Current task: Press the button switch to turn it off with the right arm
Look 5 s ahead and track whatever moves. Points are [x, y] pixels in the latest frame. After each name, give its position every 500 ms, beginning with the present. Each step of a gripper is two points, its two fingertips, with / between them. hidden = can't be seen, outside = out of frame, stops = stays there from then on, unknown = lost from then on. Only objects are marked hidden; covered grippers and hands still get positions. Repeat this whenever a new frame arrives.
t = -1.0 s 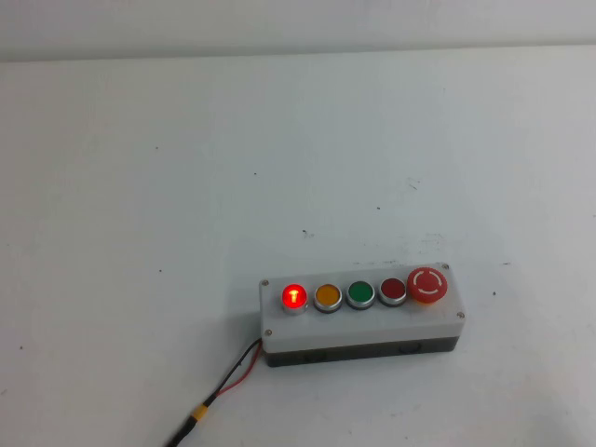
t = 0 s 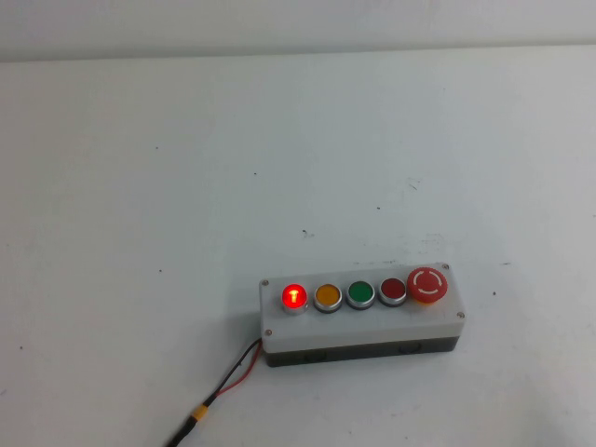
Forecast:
robot's right gripper: outside outside outside [470, 261]/[470, 261] [304, 289]/[304, 289] [292, 295]/[292, 295] [294, 286]/[294, 286] [296, 290]/[296, 289] [295, 288]/[295, 288] [371, 244]/[371, 244] [494, 320]/[494, 320]

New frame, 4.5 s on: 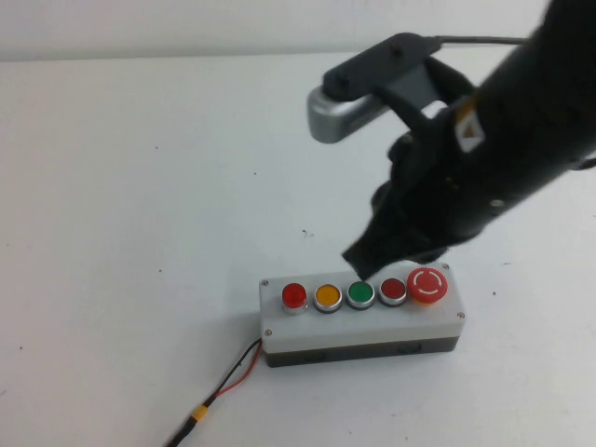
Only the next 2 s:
robot's right gripper: [371, 244]/[371, 244] [494, 320]/[494, 320] [540, 280]/[540, 280] outside outside

